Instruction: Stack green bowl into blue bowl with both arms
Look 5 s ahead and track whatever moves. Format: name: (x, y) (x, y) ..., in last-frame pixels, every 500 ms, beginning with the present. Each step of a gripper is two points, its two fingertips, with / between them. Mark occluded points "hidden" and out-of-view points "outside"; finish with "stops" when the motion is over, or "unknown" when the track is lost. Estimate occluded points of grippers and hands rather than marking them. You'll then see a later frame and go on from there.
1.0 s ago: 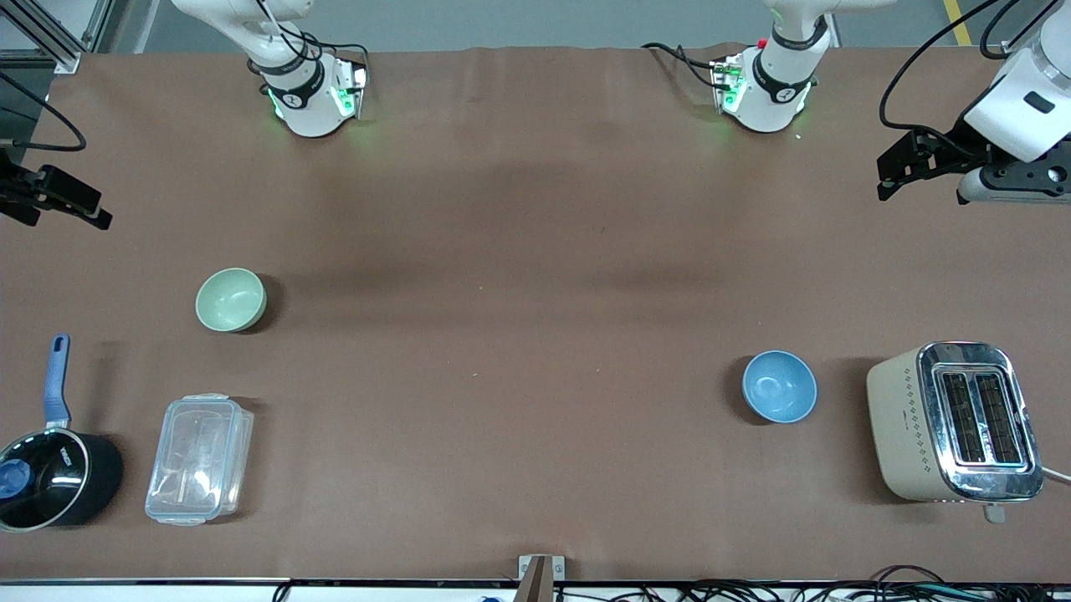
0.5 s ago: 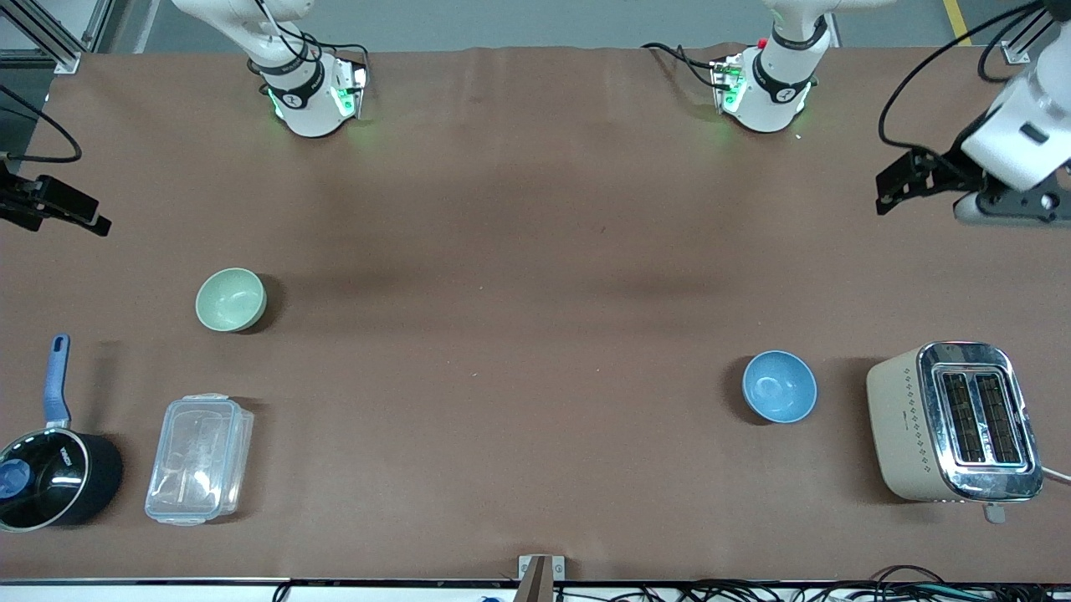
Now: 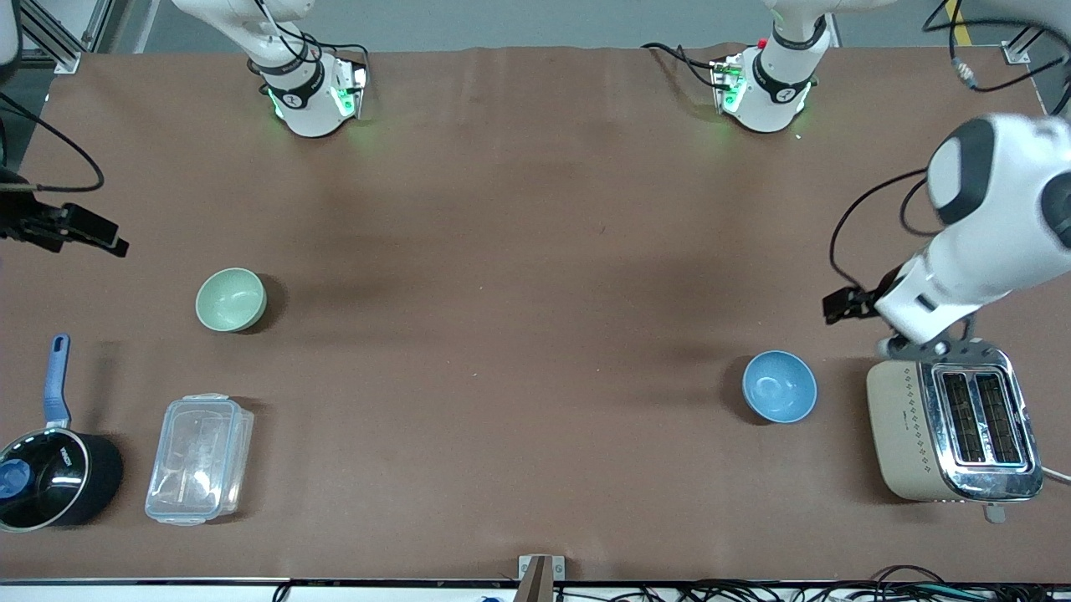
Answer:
green bowl: (231, 299) (231, 299) (231, 299) (231, 299) (226, 302) (181, 295) (182, 271) (225, 268) (268, 264) (419, 278) (501, 307)
blue bowl: (778, 386) (778, 386) (778, 386) (778, 386) (753, 387) (646, 357) (527, 308) (519, 308) (511, 308) (510, 308) hidden
robot's left gripper: (829, 321)/(888, 324) (794, 375)/(839, 380) (797, 385)/(824, 388) (797, 387)/(815, 389) (788, 392)/(790, 392) (677, 359)/(680, 359) (562, 308)/(565, 308) (539, 305)/(543, 305) (544, 336)/(577, 332) (687, 366)/(743, 357) (815, 312)/(882, 304)
robot's right gripper: (64, 247)/(124, 252) (111, 282)/(157, 283) (163, 315)/(196, 312) (199, 313)/(212, 311) (202, 305)/(203, 305) (152, 296)/(153, 296) (150, 272)/(153, 272) (159, 251)/(161, 251) (229, 260)/(232, 260) (398, 268)/(400, 268) (475, 296)/(477, 297)

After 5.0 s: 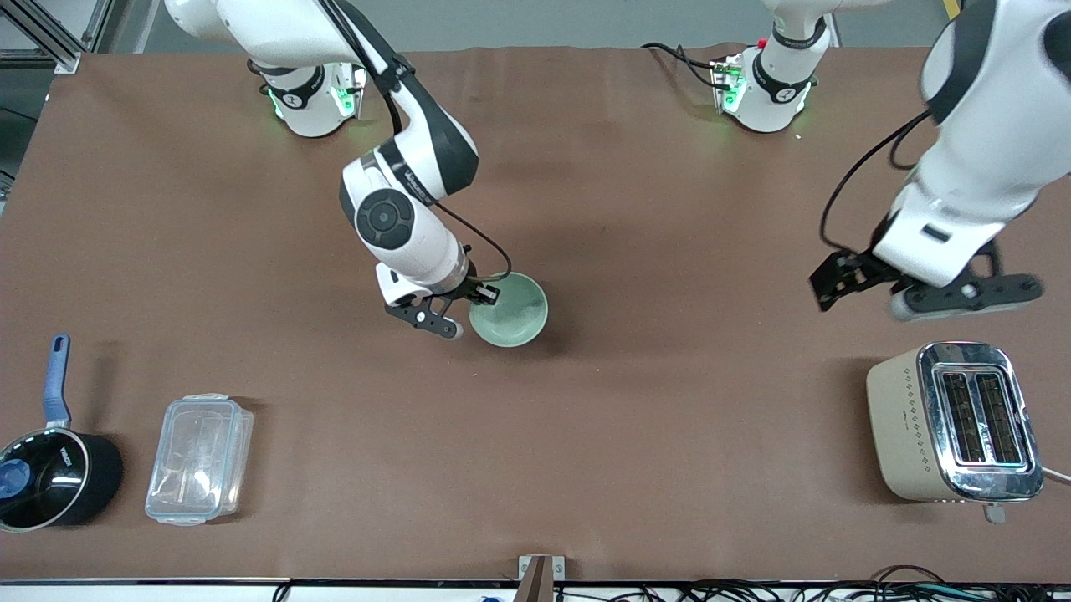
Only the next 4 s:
robot's left gripper: (824, 306)/(892, 298) (884, 237)/(959, 231) (922, 204)/(998, 203) (908, 203)/(983, 203) stops
robot's right gripper: (477, 297)/(479, 298) (494, 285)/(496, 286) (487, 293)/(489, 294) (484, 291)/(486, 292) (476, 289)/(494, 295) (357, 287)/(404, 304) (166, 270)/(219, 288) (81, 213)/(143, 226) (42, 205)/(109, 213)

